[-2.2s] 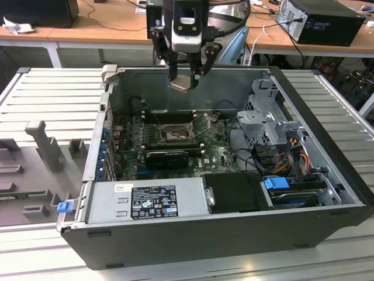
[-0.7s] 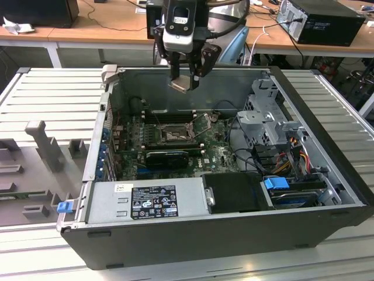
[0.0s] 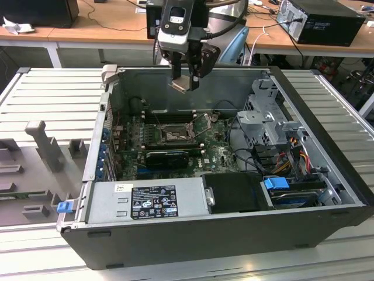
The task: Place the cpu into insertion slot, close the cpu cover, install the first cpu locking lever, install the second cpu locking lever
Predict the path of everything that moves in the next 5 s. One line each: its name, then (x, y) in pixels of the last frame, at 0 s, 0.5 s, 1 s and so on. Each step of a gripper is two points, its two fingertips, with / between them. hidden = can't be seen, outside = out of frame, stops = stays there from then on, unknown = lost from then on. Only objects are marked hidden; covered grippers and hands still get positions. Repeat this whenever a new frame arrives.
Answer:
gripper: (193, 90)/(178, 81) (193, 90)/(178, 81) (193, 91)/(179, 81) (193, 91)/(180, 81) (192, 91)/(180, 81) (192, 92)/(181, 81) (192, 92)/(182, 81) (192, 93)/(183, 81) (191, 94)/(184, 82) stops

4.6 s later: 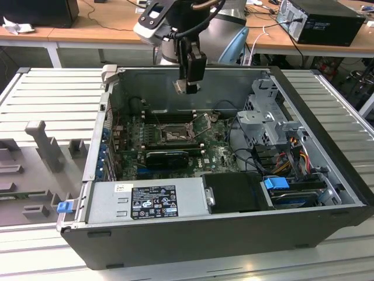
square silver CPU: (187, 86) (187, 87) (188, 87) (188, 88) (188, 88) (188, 89) (188, 90) (188, 90) (187, 92) (187, 94) (186, 96)
gripper: (191, 94)/(185, 82) (190, 95)/(186, 83) (189, 96)/(187, 83) (189, 96)/(188, 84) (188, 96)/(188, 84) (188, 97)/(189, 85) (188, 97)/(189, 85) (187, 98)/(189, 86) (187, 100)/(188, 88) (187, 101)/(187, 89) (187, 102)/(186, 90)

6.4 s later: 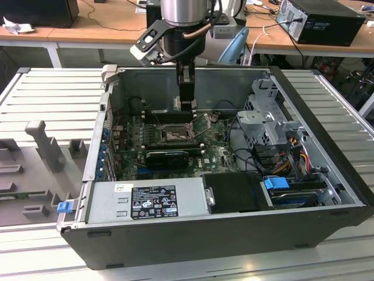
square silver CPU: (185, 104) (185, 105) (185, 106) (184, 109) (184, 112) (183, 115) (183, 118) (181, 121) (179, 124) (177, 126) (176, 128)
gripper: (186, 112)/(185, 99) (186, 113)/(185, 100) (186, 114)/(185, 102) (185, 116)/(184, 103) (185, 120)/(184, 107) (184, 124)/(183, 111) (184, 127)/(182, 114) (181, 130)/(180, 118) (180, 132)/(178, 120) (179, 133)/(177, 121) (177, 136)/(175, 125)

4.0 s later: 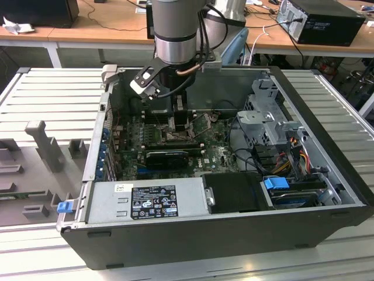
square silver CPU: (179, 124) (177, 126) (176, 128) (176, 130) stops
gripper: (180, 132)/(178, 120) (179, 133)/(177, 121) (177, 136)/(175, 125) (177, 138)/(175, 126) (177, 139)/(176, 128) (177, 140)/(176, 128) (177, 140)/(175, 129) (177, 141)/(175, 129) (177, 141)/(175, 129) (177, 142)/(175, 128) (177, 138)/(176, 126)

